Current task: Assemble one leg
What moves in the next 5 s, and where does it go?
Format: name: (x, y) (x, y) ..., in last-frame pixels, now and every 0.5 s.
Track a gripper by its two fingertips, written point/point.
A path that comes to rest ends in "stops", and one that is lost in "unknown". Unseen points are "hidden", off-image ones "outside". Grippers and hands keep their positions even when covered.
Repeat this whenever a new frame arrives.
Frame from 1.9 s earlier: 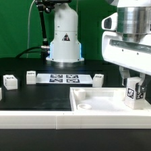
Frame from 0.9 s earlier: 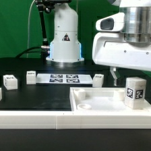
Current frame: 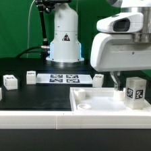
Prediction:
gripper: (123, 90)/(150, 88) (129, 90)/(141, 89) (127, 90)/(140, 90) (128, 89)/(141, 91) (129, 89)/(140, 92) (130, 88)/(138, 92) (125, 87)/(146, 94) (124, 88)/outside (126, 90)/outside (124, 92)/outside (123, 92)/(149, 89)

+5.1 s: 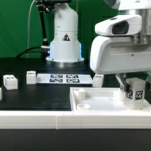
gripper: (127, 91)/(146, 89) (129, 91)/(143, 90) (128, 90)/(142, 92) (129, 89)/(139, 92) (126, 88)/(143, 94) (125, 88)/outside (125, 90)/outside (124, 92)/(150, 90) (125, 92)/(148, 90) (131, 91)/(143, 90) (129, 91)/(143, 92)

